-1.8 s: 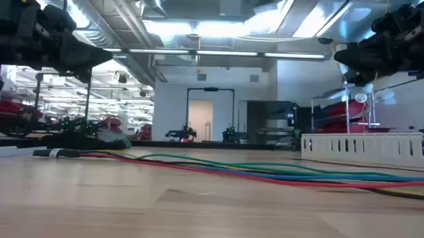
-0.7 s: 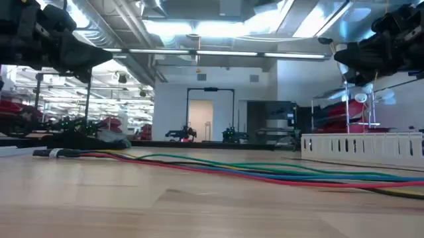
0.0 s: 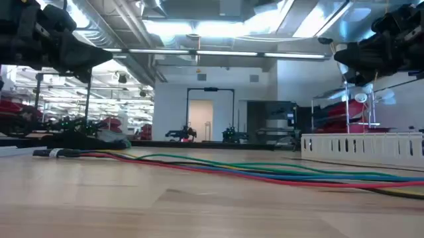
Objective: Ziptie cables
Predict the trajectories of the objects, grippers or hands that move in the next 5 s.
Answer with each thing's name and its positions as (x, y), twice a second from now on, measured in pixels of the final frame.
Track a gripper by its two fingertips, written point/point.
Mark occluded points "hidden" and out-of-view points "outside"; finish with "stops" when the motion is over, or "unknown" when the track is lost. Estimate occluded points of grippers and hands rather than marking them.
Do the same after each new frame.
left gripper: (113, 55)/(113, 56) (113, 55)/(113, 56) (113, 55)/(113, 56) (113, 55)/(113, 56) (113, 55)/(113, 56) (113, 55)/(113, 56) (113, 43)/(113, 44) (119, 56)/(118, 58) (124, 61)/(124, 62) stops
right gripper: (334, 56)/(335, 58) (334, 56)/(335, 58) (334, 56)/(335, 58) (334, 56)/(335, 58) (334, 56)/(335, 58) (334, 56)/(335, 58) (333, 52)/(334, 54) (333, 28)/(334, 30) (312, 18)/(313, 22) (347, 68)/(349, 70) outside

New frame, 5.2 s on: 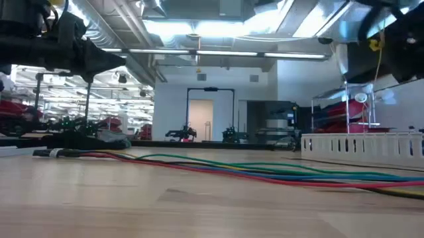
black zip tie: (364, 166) (364, 166) (330, 165) (319, 164) (318, 164) (318, 164) (284, 137) (242, 102) (195, 79) (169, 75) (182, 83)
left gripper: (126, 61)/(125, 62) (126, 61)/(125, 62) (128, 53)/(127, 54) (135, 47)/(135, 48) (141, 66)/(140, 68) (142, 71)/(141, 73) (145, 64)/(144, 66) (148, 56)/(147, 58) (189, 53)/(185, 58) (218, 64)/(217, 81) (229, 67)/(228, 80)
right gripper: outside outside (423, 149)/(423, 151) (365, 125)/(368, 127) (382, 129)/(397, 132) (405, 162)/(421, 165) (368, 148)/(377, 150) (315, 120)/(318, 121) (272, 88)/(274, 90) (248, 74)/(250, 77) (240, 67)/(242, 70)

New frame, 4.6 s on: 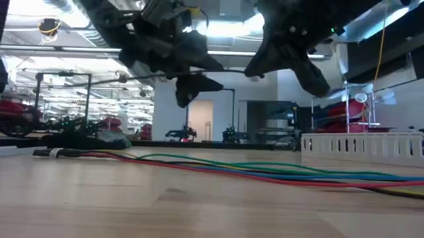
black zip tie: (164, 75) (186, 85) (208, 94) (210, 100) (206, 106) (207, 101) (213, 87) (219, 65) (232, 46) (229, 44) (229, 44)
left gripper: (223, 67)/(223, 87) (230, 67)/(230, 79) (236, 66)/(236, 70) (238, 63)/(238, 65) (239, 59)/(238, 61) (238, 57)/(238, 59) (237, 57)/(236, 59) (236, 63)/(236, 65) (237, 59)/(236, 61) (233, 56)/(233, 58) (233, 55)/(233, 57)
right gripper: (244, 73)/(246, 75) (239, 66)/(241, 69) (234, 59)/(235, 62) (227, 71)/(229, 79) (220, 87)/(224, 102) (207, 96)/(211, 112) (193, 97)/(196, 108) (200, 82)/(201, 85) (224, 64)/(224, 66) (213, 63)/(213, 65) (213, 62)/(214, 64)

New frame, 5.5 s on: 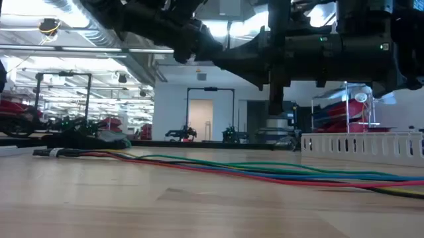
right gripper: (213, 59)/(213, 61) (212, 59)/(213, 61) (211, 58)/(211, 60) (211, 58)/(212, 60) (211, 58)/(212, 60) (211, 44)/(212, 48) (204, 22)/(209, 26) (206, 18)/(208, 24) (209, 25)/(211, 31) (212, 35)/(215, 41) (213, 22)/(215, 26)

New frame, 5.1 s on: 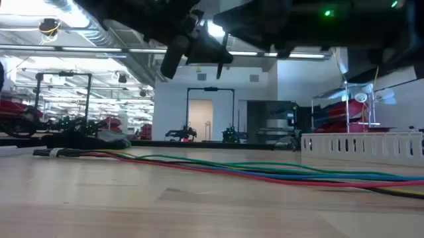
black zip tie: (224, 45) (214, 47) (207, 37) (206, 37) (202, 35) (187, 34) (187, 56) (187, 78) (187, 78) (190, 80) (201, 80)
left gripper: (233, 58)/(232, 61) (232, 61)/(231, 63) (230, 51)/(228, 54) (229, 52)/(228, 56) (227, 51)/(226, 54) (219, 47)/(218, 50) (215, 65)/(214, 69) (211, 84)/(209, 87) (212, 84)/(210, 87) (211, 88)/(209, 91) (200, 108)/(198, 111)
right gripper: (213, 18)/(215, 21) (258, 16)/(250, 32) (224, 17)/(222, 37) (219, 15)/(220, 29) (219, 35)/(220, 38) (225, 84)/(227, 87) (218, 62)/(222, 70) (211, 40)/(217, 53) (202, 28)/(206, 41) (208, 35)/(209, 39) (229, 23)/(231, 27)

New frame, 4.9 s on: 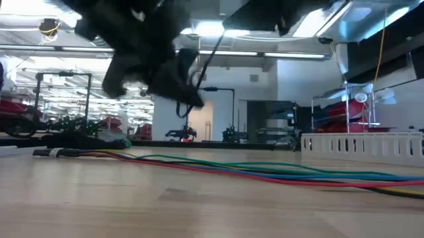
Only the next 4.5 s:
black zip tie: (198, 81) (206, 76) (200, 64) (210, 51) (214, 51) (218, 52) (222, 52) (225, 55) (222, 64) (221, 63)
left gripper: (203, 103)/(201, 106) (190, 122)/(188, 125) (196, 117)/(194, 120) (210, 100)/(207, 104) (208, 100)/(206, 103) (207, 99)/(204, 102) (206, 90)/(203, 93) (207, 83)/(204, 87) (219, 87)/(213, 93) (222, 85)/(219, 89)
right gripper: (223, 23)/(225, 26) (249, 21)/(251, 29) (248, 17)/(253, 43) (224, 62)/(229, 71) (222, 40)/(226, 46) (220, 18)/(222, 22) (221, 25)/(222, 29) (221, 31)/(223, 35) stops

